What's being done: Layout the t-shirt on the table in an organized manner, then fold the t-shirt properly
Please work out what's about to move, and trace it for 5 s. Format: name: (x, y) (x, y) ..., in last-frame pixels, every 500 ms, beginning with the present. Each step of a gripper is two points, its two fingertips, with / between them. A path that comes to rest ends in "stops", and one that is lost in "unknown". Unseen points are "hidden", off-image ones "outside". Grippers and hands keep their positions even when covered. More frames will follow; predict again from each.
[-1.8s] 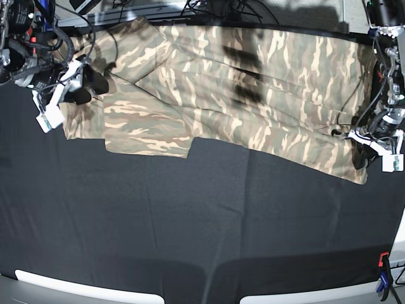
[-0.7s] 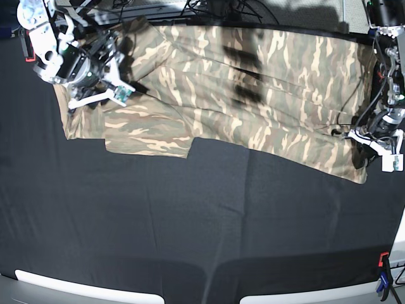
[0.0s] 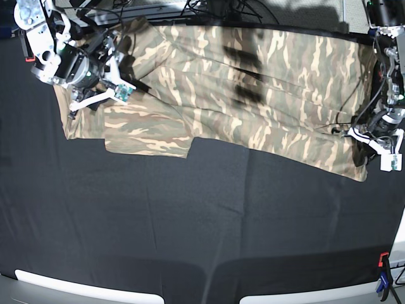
camouflage t-shirt: (220, 91) (220, 91) (222, 95) (218, 91) (211, 84) (205, 77) stops
robot's left gripper: (357, 165)/(357, 165) (357, 164)/(356, 164) (356, 165)/(356, 165) (369, 154)/(369, 154) (366, 120)/(366, 120) (366, 108)/(366, 108) (389, 111)/(373, 110) (384, 115)/(369, 115) (378, 102)/(363, 102) (360, 91)/(348, 92) (351, 95)/(350, 95)
robot's right gripper: (116, 90)/(103, 107) (110, 90)/(98, 105) (85, 131)/(85, 131) (69, 144)/(68, 144) (73, 101)/(72, 101) (74, 78)/(74, 79) (84, 86)/(73, 95) (116, 91)/(104, 100) (139, 90)/(127, 99) (139, 91)/(127, 100) (129, 103)/(116, 112)

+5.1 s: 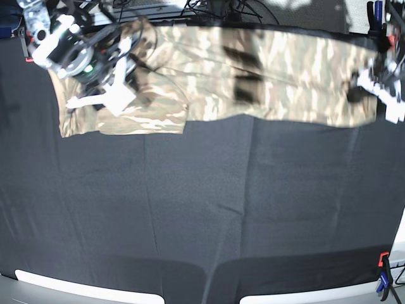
camouflage t-shirt: (208, 78) (232, 86) (237, 89) (220, 89) (213, 89) stops
robot's left gripper: (358, 104)/(356, 105) (393, 125)/(392, 126) (362, 123)/(360, 123) (284, 113)/(282, 113) (264, 118)/(246, 114) (257, 141)/(239, 136) (283, 155)/(263, 149) stops
robot's right gripper: (115, 113)/(102, 121) (66, 129)/(53, 134) (71, 127)/(58, 132) (73, 127)/(60, 131) (74, 126)/(61, 131) (77, 124)/(61, 130) (91, 96)/(76, 100) (97, 93)/(84, 96) (117, 83)/(106, 85) (131, 81)/(121, 85) (136, 84)/(127, 87)

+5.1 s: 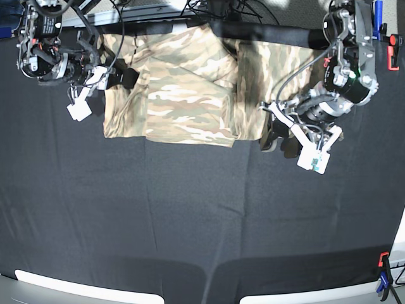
camouflage t-shirt: (213, 89) (214, 89) (216, 89) (213, 90) (198, 91) (203, 94) (225, 101) (238, 98) (242, 97) stops
robot's left gripper: (282, 155)/(263, 149) (282, 155)/(263, 149) (282, 155)/(263, 149) (282, 155)/(263, 149) (288, 153)/(269, 147) (294, 150)/(275, 143) (354, 157)/(335, 153) (371, 158)/(353, 156) (371, 158)/(352, 156) (344, 154)/(327, 149) (327, 136)/(311, 129)
robot's right gripper: (136, 82)/(127, 86) (123, 83)/(114, 88) (148, 76)/(139, 80) (142, 91)/(141, 91) (94, 105)/(93, 105) (175, 100)/(174, 101) (265, 92)/(264, 94) (302, 105)/(301, 106) (343, 88)/(335, 105) (288, 161)/(272, 178) (171, 166)/(155, 177)

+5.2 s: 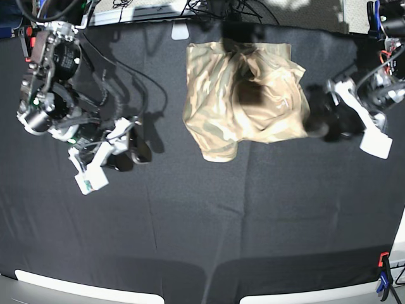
camouflage t-shirt: (242, 96) (242, 96) (242, 97) (253, 98) (255, 98) (255, 98) (256, 98) (257, 110) (260, 123) stops
robot's left gripper: (316, 134)/(302, 124) (297, 126)/(283, 115) (300, 134)/(299, 133) (329, 135)/(328, 135) (335, 145)/(323, 144) (278, 77)/(278, 77) (258, 34)/(258, 34) (279, 76)/(279, 76) (322, 99)/(322, 99) (313, 129)/(313, 129) (300, 161)/(300, 161)
robot's right gripper: (153, 159)/(138, 168) (152, 159)/(136, 168) (151, 158)/(136, 167) (151, 158)/(136, 167) (155, 158)/(141, 167) (159, 164)/(159, 164) (172, 172)/(172, 172) (178, 176)/(178, 176) (220, 168)/(220, 168) (217, 124)/(217, 124) (231, 102)/(230, 102)

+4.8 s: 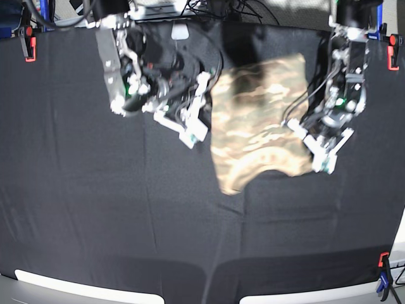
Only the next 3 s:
robot's left gripper: (301, 154)/(301, 154) (308, 157)/(308, 157) (340, 79)/(340, 79) outside outside outside (283, 1)/(280, 2)
robot's right gripper: (228, 106)/(228, 106) (184, 127)/(183, 127) (108, 68)/(107, 68) outside outside outside (160, 10)/(160, 11)

